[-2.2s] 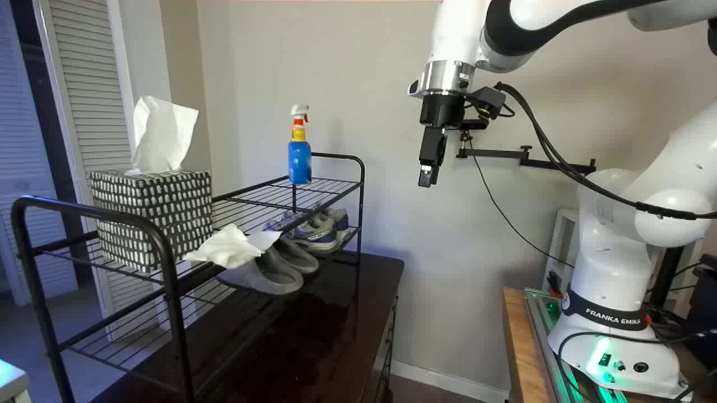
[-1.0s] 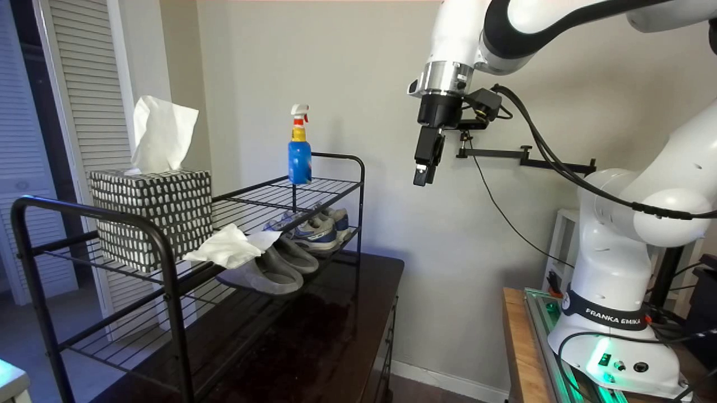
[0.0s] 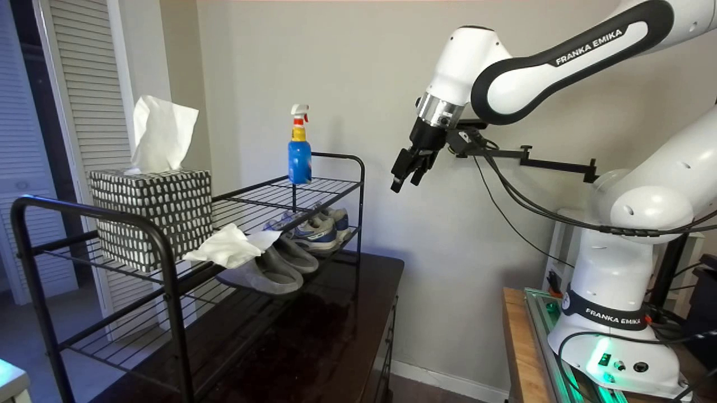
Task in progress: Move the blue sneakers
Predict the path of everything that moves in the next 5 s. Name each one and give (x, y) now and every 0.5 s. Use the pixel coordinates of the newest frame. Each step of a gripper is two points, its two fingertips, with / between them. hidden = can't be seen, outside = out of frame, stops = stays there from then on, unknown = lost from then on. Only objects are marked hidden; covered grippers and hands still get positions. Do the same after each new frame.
gripper: (413, 184)/(394, 191) (417, 192)/(399, 199) (401, 187)/(382, 190) (398, 209)/(382, 217) (403, 222)/(390, 231) (385, 213)/(371, 221) (379, 217)/(365, 224) (380, 222)/(366, 229) (378, 216)/(364, 222) (366, 212)/(353, 220) (366, 218)/(352, 227)

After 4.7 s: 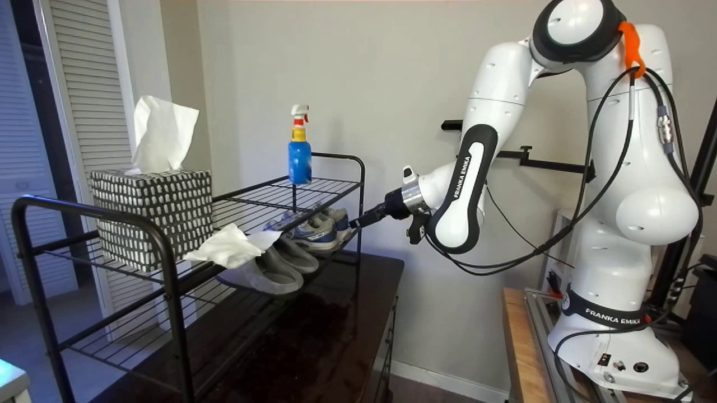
gripper: (363, 216)/(350, 225) (369, 218)/(353, 226) (365, 215)/(350, 223) (353, 199)/(341, 208) (345, 200)/(335, 208) (340, 206)/(330, 213) (344, 205)/(332, 211) (342, 202)/(331, 209) (340, 206)/(329, 214) (333, 202)/(320, 210) (329, 208)/(317, 219)

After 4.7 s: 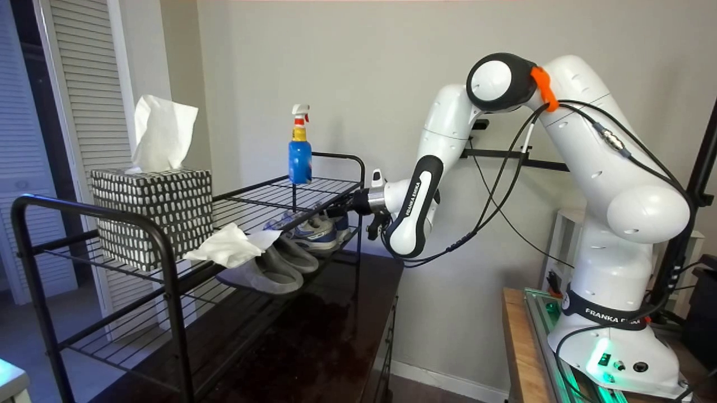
blue and grey sneaker: (318, 222) (318, 222) (318, 222) (318, 222) (318, 223) (316, 223) (314, 223) (320, 223) (333, 224) stops
gripper: (331, 203)/(318, 213) (329, 209)/(317, 220) (328, 211)/(316, 222) (328, 213)/(316, 224) (327, 217)/(318, 225) (326, 221)/(323, 224) (327, 223)/(327, 223) (337, 214)/(337, 214) (347, 210)/(347, 210) (340, 216)/(340, 216) (355, 210)/(351, 214)

